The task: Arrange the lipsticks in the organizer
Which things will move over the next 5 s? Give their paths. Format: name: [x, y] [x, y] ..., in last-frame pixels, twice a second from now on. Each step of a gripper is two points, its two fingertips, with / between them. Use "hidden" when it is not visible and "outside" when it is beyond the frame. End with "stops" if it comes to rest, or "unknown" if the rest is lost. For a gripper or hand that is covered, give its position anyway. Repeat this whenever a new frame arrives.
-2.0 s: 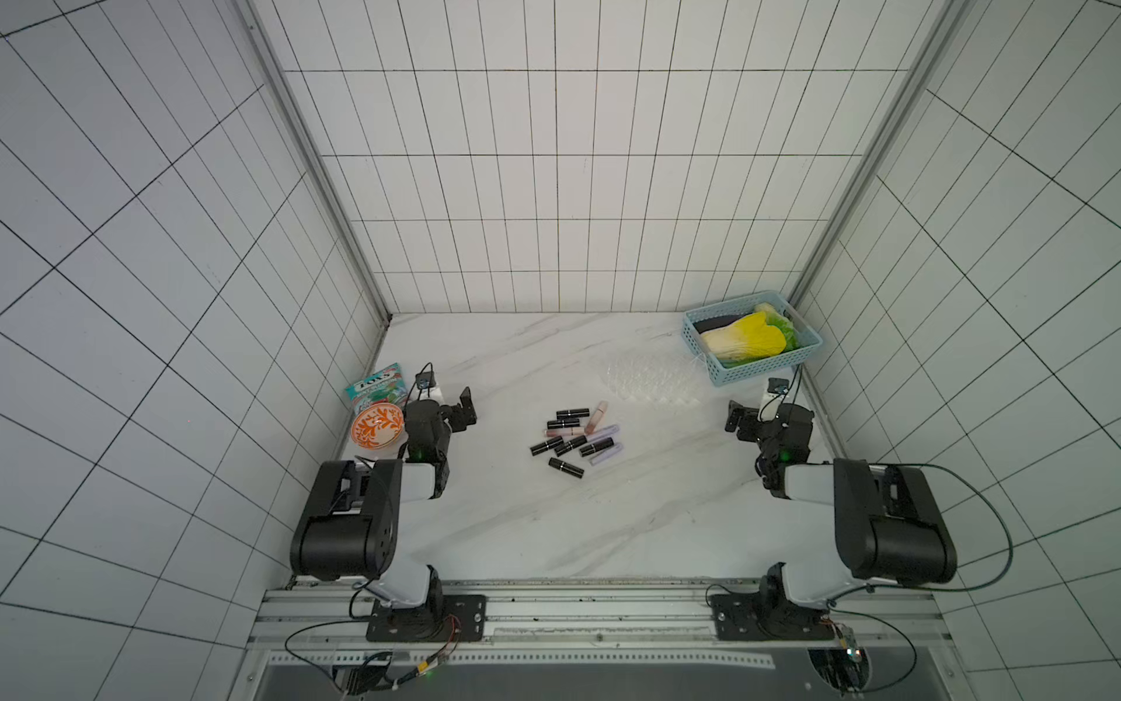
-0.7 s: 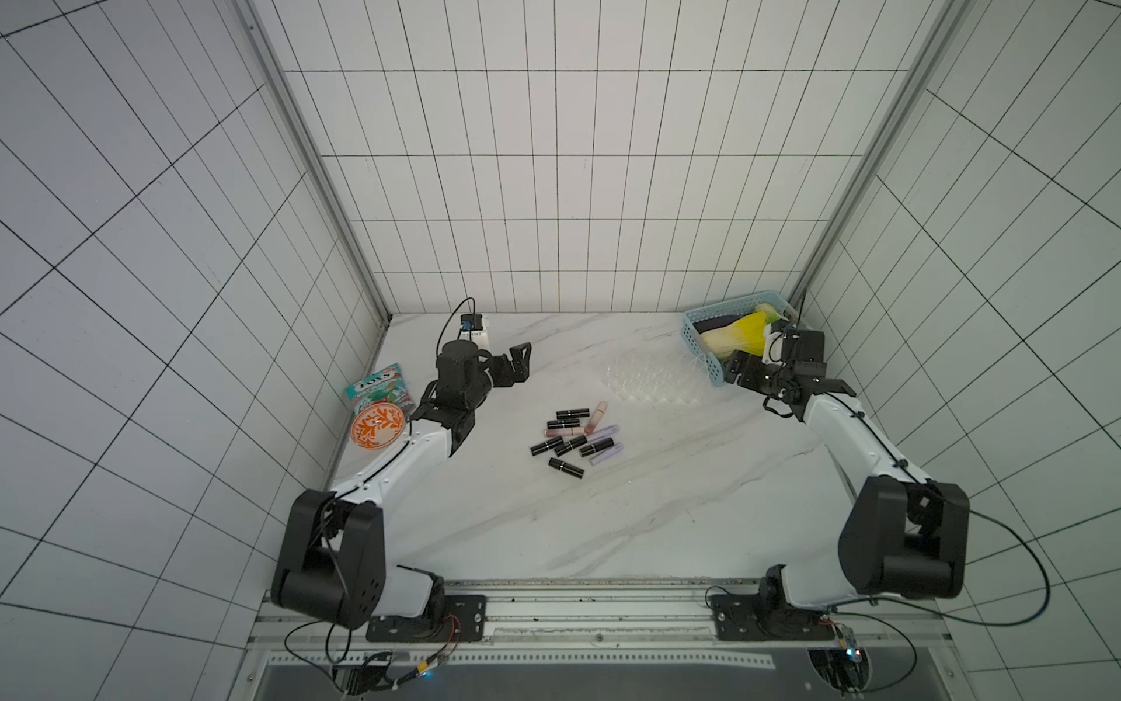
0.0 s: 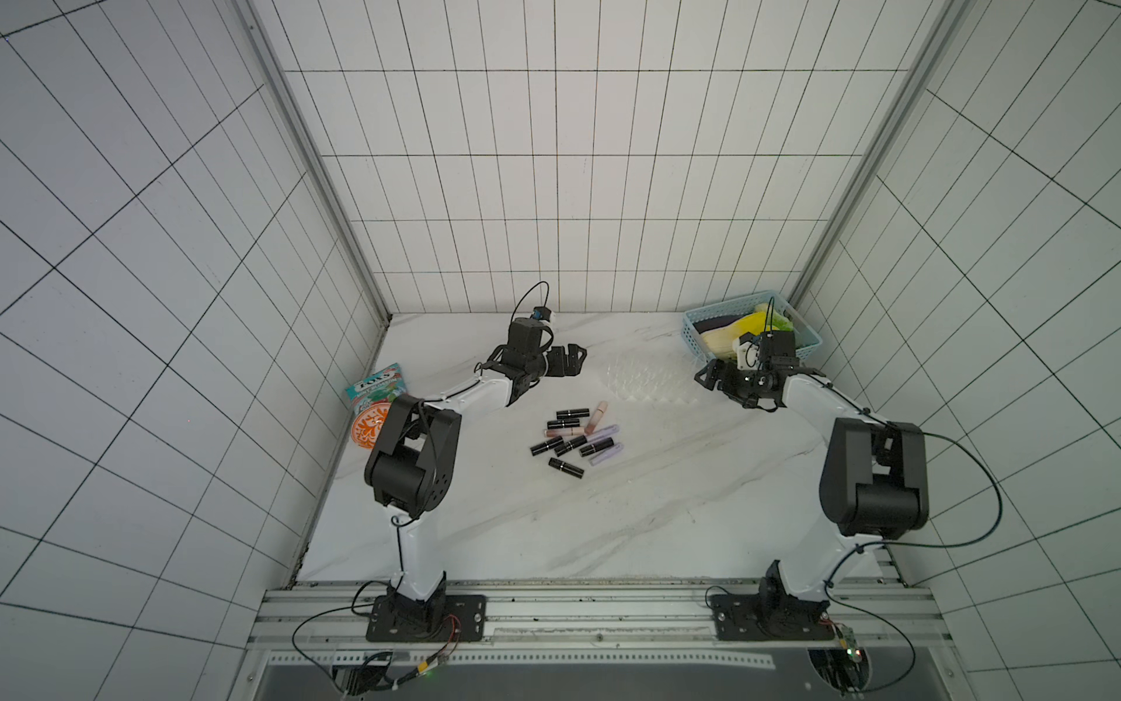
clear plastic organizer: [653, 380] [653, 380] [653, 380] [653, 380] [636, 375] [613, 373] [603, 372] [601, 372] [597, 372] [592, 374] [588, 377]
robot's left gripper: [550, 354]/[585, 354] [577, 354]/[610, 356] [574, 363]/[606, 366] [575, 359]/[607, 363] [561, 358]/[593, 362] [528, 368]/[561, 367] [521, 367]/[555, 365] [521, 366]/[555, 365] [519, 366]/[553, 365] [512, 369]/[546, 366] [508, 372]/[543, 368]
robot's right gripper: [695, 377]/[724, 390] [687, 374]/[713, 386] [683, 374]/[709, 385] [682, 375]/[708, 385] [671, 370]/[696, 379] [650, 369]/[672, 378] [648, 366]/[674, 373] [642, 361]/[663, 365] [637, 365]/[652, 368] [633, 372]/[646, 373] [628, 377]/[647, 379]

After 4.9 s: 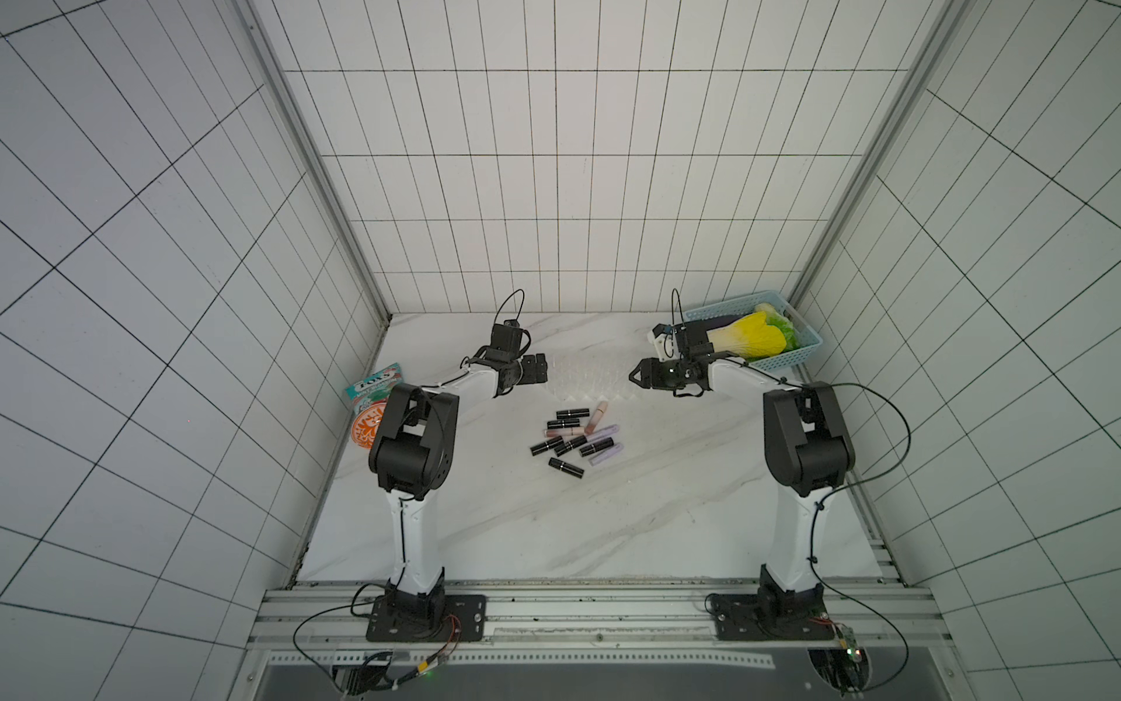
robot's left gripper: [509, 371]/[544, 368] [490, 368]/[529, 364] [492, 380]/[530, 373] [508, 397]/[543, 389] [515, 393]/[549, 385] [508, 387]/[540, 378] [509, 381]/[541, 371] [507, 373]/[540, 364] [477, 393]/[512, 381] [467, 409]/[499, 394] [464, 409]/[495, 393]
robot's right gripper: [629, 377]/[645, 378] [637, 362]/[665, 361] [632, 391]/[660, 382] [627, 368]/[652, 362] [624, 364]/[642, 361] [628, 371]/[640, 369] [630, 376]/[642, 375] [629, 379]/[654, 376] [604, 430]/[624, 416] [574, 481]/[591, 463] [562, 477]/[578, 461]

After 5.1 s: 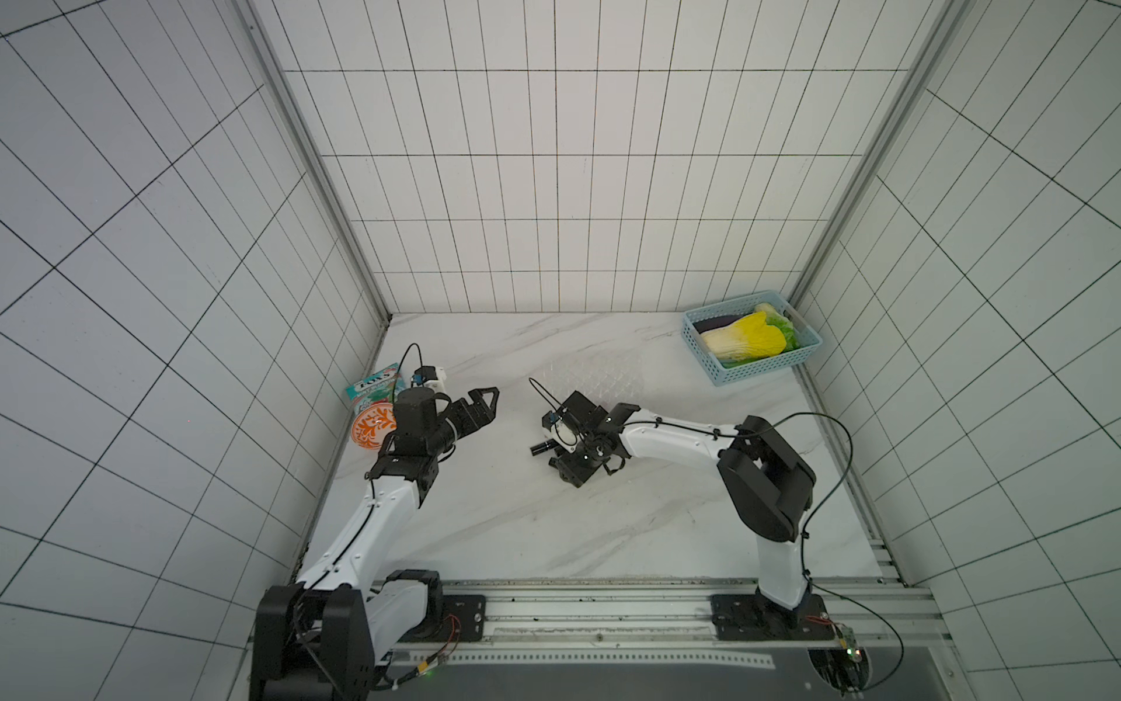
black lipstick with silver band: [566, 468] [566, 468] [569, 462] [575, 453] [581, 444] [583, 439] [582, 438] hidden hidden hidden hidden
robot's left gripper: [464, 409]/[495, 393] [468, 409]/[497, 394] [492, 402]/[513, 390] [555, 414]/[572, 413] [566, 429]/[581, 430] [577, 427]/[583, 427] [571, 417]/[575, 417] [538, 357]/[543, 357] [531, 346]/[536, 346] [538, 352]/[542, 352] [535, 356]/[548, 357]
robot's right gripper: [562, 478]/[578, 462] [564, 478]/[572, 470] [581, 454]/[588, 448] [591, 446]/[597, 440] [587, 445]/[592, 439] [585, 447]/[590, 441] [581, 450]/[604, 427] [606, 435]/[635, 420] [597, 435]/[624, 421] stops

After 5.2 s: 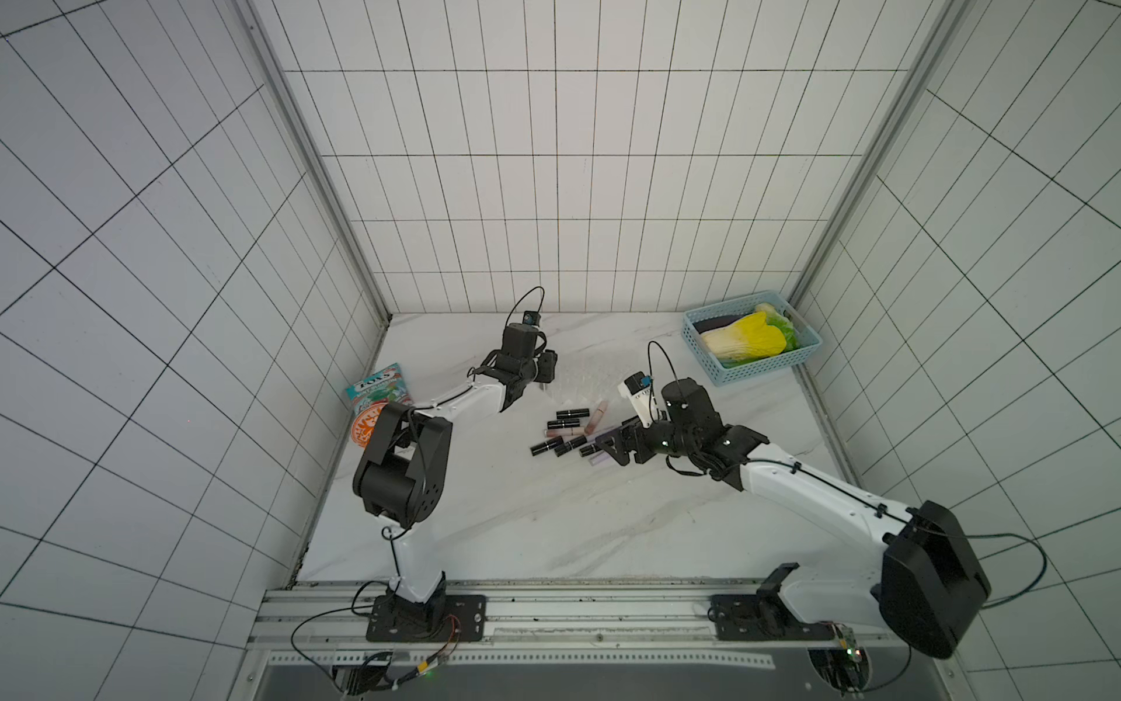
robot's left gripper: [534, 356]/[555, 358] [516, 378]/[541, 377] [522, 399]/[546, 399] [524, 407]/[548, 407] [526, 408]/[549, 409] stops
robot's right gripper: [597, 440]/[623, 425] [608, 444]/[637, 427] [607, 439]/[631, 422] [602, 455]/[625, 436] [591, 456]/[612, 436] [591, 459]/[612, 439] [595, 466]/[615, 446] [606, 474]/[626, 456] [609, 479]/[624, 465] [612, 477]/[618, 471] [645, 458]/[652, 455]

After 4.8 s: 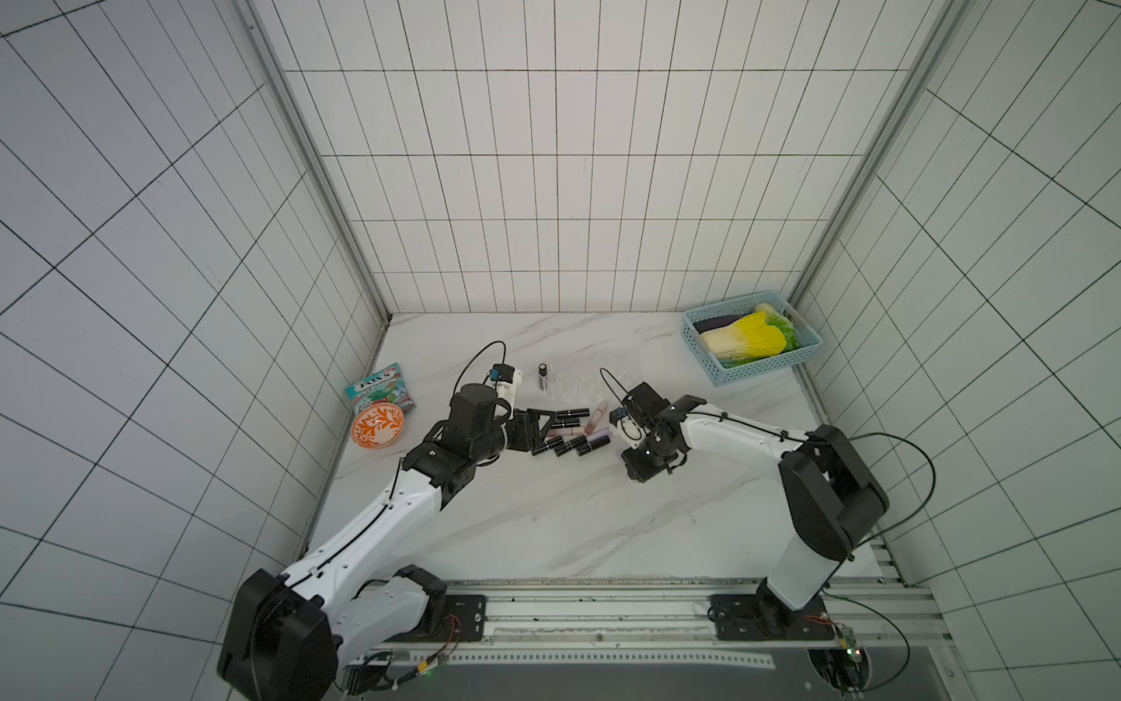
black lipstick with silver band: [594, 445] [596, 449] [597, 450] [597, 450] hidden hidden hidden [603, 442] [598, 427] [584, 432] [580, 427]
robot's left gripper: [529, 415]/[553, 417] [528, 414]/[552, 416] [527, 418]/[552, 421] [524, 417]/[548, 419] [524, 417]/[548, 420] [524, 417]/[548, 420] [524, 417]/[548, 419] [523, 413]/[546, 411] [563, 423]/[573, 425] [577, 431]/[582, 433] [577, 430]/[578, 430]
robot's right gripper: [632, 475]/[638, 471] [631, 437]/[642, 433] [623, 440]/[648, 427] [601, 474]/[621, 453] [589, 462]/[608, 440] [585, 468]/[604, 447] [593, 475]/[604, 463] [609, 462]/[615, 457] [602, 446]/[607, 440] [587, 453]/[591, 447] [581, 459]/[585, 454]

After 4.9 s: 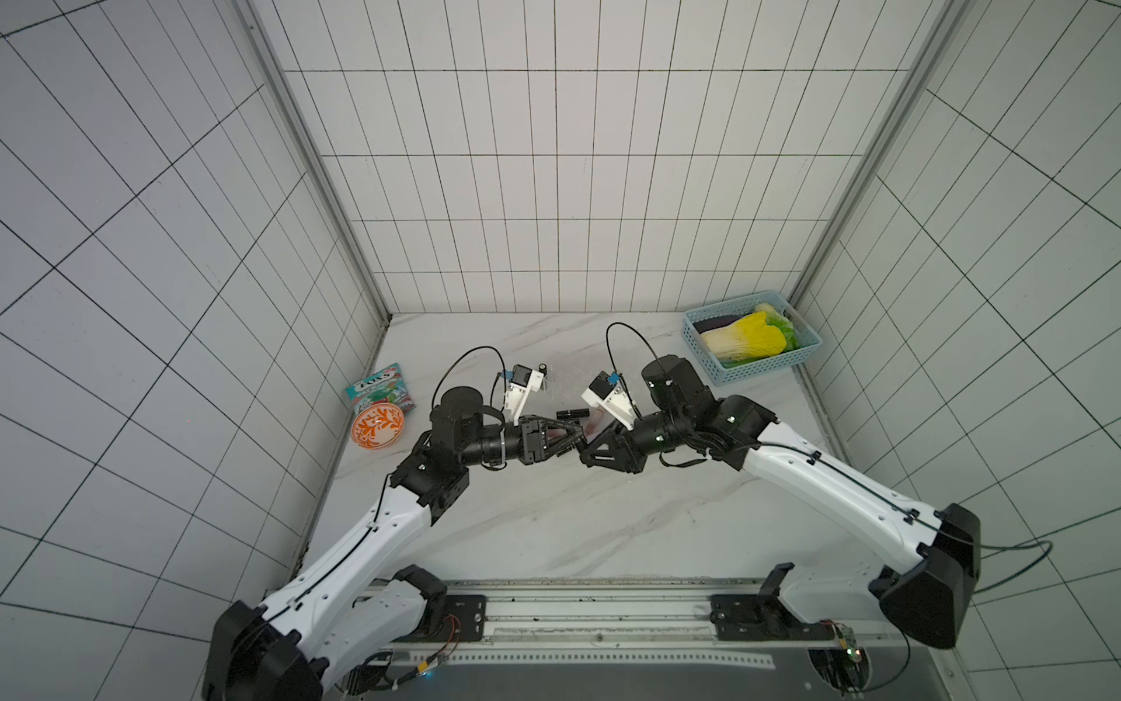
black lipstick with silver band: [582, 435] [574, 393] [564, 372] hidden hidden hidden [559, 375] stops
robot's left gripper: [576, 430]/[580, 431] [571, 394]/[574, 396] [553, 355]/[558, 357] [555, 351]/[559, 352] [557, 349]/[562, 350] [553, 354]/[563, 356] [526, 354]/[550, 354] [496, 405]/[518, 399] [506, 430]/[524, 425] [520, 441]/[536, 436] [540, 454]/[556, 449]
robot's right gripper: [581, 459]/[585, 453] [588, 457]/[610, 433] [612, 436]/[638, 417] [615, 441]/[640, 422] [619, 443]/[643, 425] [617, 444]/[641, 426] [598, 428]/[621, 414] [582, 422]/[597, 411] [568, 414]/[583, 402] stops

